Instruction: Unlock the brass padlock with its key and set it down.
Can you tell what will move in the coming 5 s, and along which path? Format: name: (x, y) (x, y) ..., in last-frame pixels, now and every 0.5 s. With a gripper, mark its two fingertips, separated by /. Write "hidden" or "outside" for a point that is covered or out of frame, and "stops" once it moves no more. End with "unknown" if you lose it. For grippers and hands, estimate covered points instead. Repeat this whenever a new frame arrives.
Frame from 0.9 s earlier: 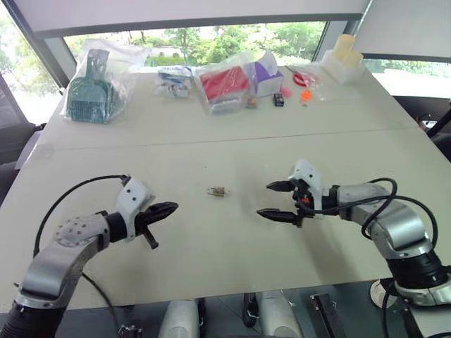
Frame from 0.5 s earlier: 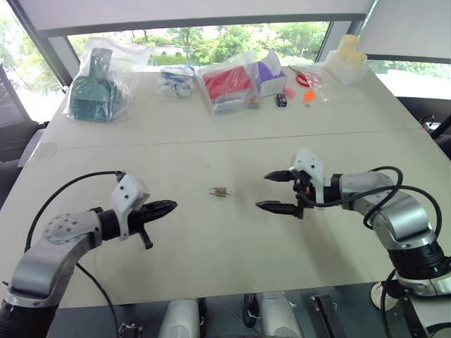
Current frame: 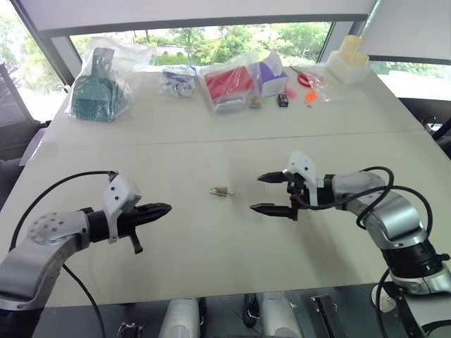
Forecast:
brass padlock: (219, 191) (219, 191) (218, 191) (219, 191) (217, 188) (211, 180) (204, 173) (204, 173) (206, 175) (201, 180) (202, 180)
small silver key: (230, 192) (230, 192) (229, 192) (229, 192) (227, 189) (222, 180) (216, 172) (216, 173) (218, 175) (213, 179) (214, 179)
left gripper: (171, 206)/(172, 208) (176, 196)/(180, 213) (202, 184)/(205, 209) (220, 181)/(220, 204) (221, 185)/(221, 194) (214, 177)/(215, 186) (208, 168)/(209, 179) (208, 169)/(210, 180) (211, 170)/(211, 181) (205, 175)/(206, 185) (207, 175)/(208, 186)
right gripper: (256, 179)/(249, 207) (254, 183)/(247, 212) (260, 187)/(249, 215) (265, 188)/(252, 216) (258, 187)/(247, 206) (237, 185)/(232, 182) (216, 182)/(218, 158) (218, 174)/(216, 170) (217, 175)/(217, 173) (211, 179)/(209, 175) (209, 183)/(205, 167)

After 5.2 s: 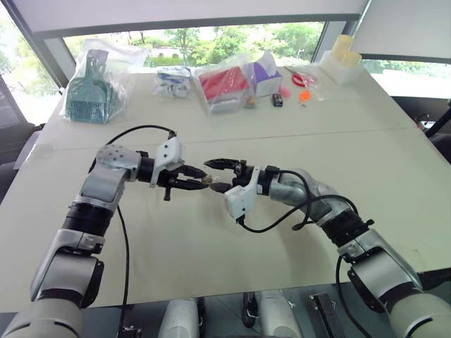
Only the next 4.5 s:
brass padlock: (203, 180) (203, 179) (203, 178) (205, 178) (205, 177) (205, 178) (205, 178) (204, 175) (214, 175) (214, 181)
small silver key: (215, 179) (215, 178) (215, 178) (216, 177) (217, 176) (216, 177) (216, 178) (215, 176) (225, 177) (224, 185)
left gripper: (207, 175)/(209, 186) (200, 163)/(203, 177) (192, 150)/(197, 167) (193, 160)/(196, 169) (200, 176)/(201, 179) (199, 180)/(199, 183) (197, 178)/(197, 180) (202, 177)/(202, 180) (185, 189)/(185, 192) (181, 184)/(182, 186)
right gripper: (209, 185)/(204, 163) (209, 181)/(205, 169) (209, 180)/(206, 172) (210, 179)/(208, 173) (210, 178)/(208, 172) (210, 179)/(208, 172) (210, 179)/(208, 173) (209, 177)/(207, 171) (219, 179)/(217, 173) (219, 189)/(216, 160)

